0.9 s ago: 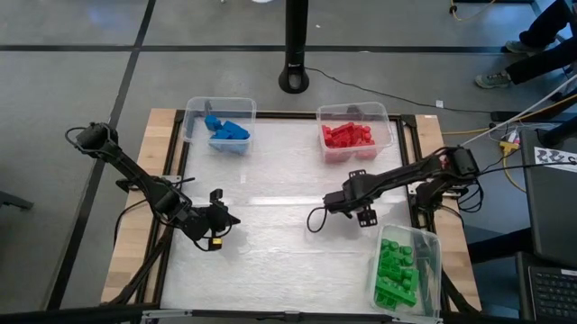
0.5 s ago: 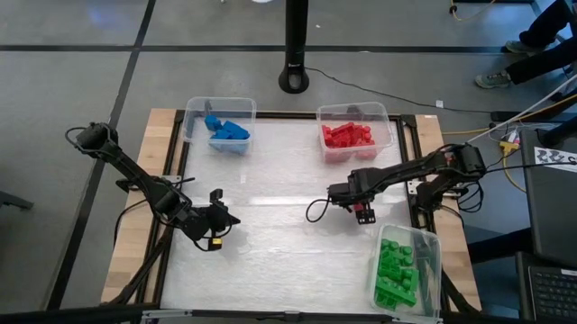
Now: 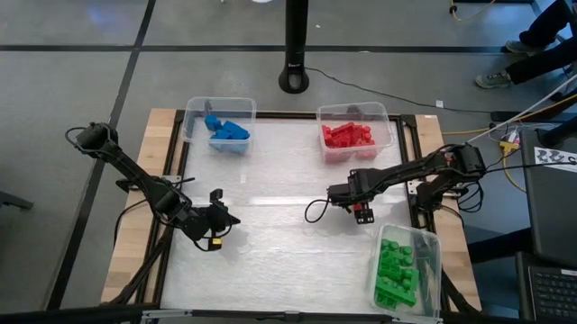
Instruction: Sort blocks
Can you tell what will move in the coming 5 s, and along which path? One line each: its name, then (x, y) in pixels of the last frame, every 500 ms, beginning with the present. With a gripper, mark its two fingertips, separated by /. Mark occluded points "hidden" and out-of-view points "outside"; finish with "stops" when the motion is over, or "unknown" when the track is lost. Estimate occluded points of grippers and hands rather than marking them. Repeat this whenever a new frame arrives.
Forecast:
red block: (357, 206) (357, 206) (357, 206) (357, 206) hidden hidden (332, 132) (332, 133) stops
robot's left gripper: (240, 221)/(240, 222) (240, 221)/(240, 222) (240, 221)/(240, 222) (241, 221)/(241, 222) (241, 221)/(241, 222) (241, 221)/(241, 222) (241, 221)/(241, 222) (241, 221)/(241, 222) (244, 222)/(244, 223) (258, 204)/(258, 204) (253, 188)/(253, 188)
robot's right gripper: (361, 210)/(358, 189) (360, 210)/(357, 190) (358, 212)/(355, 192) (360, 210)/(358, 194) (357, 207)/(354, 191) (345, 190)/(342, 173) (342, 143)/(343, 123) (343, 128)/(347, 108) (339, 139)/(341, 117) (323, 174)/(320, 152) (331, 178)/(331, 156)

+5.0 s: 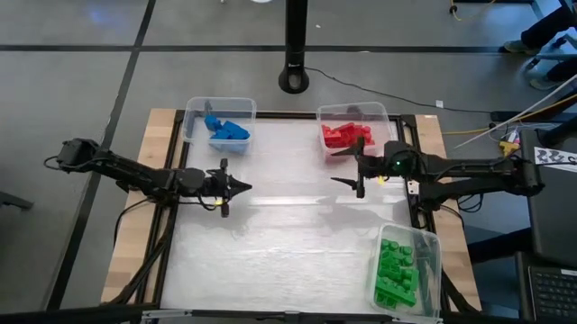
robot's left gripper: (253, 188)/(253, 188) (248, 189)/(248, 189) (243, 186)/(243, 186) (238, 184)/(238, 184) (232, 182)/(232, 182) stops
robot's right gripper: (331, 178)/(331, 156) (333, 173)/(332, 166) (349, 176)/(349, 172) (364, 178)/(364, 173) stops

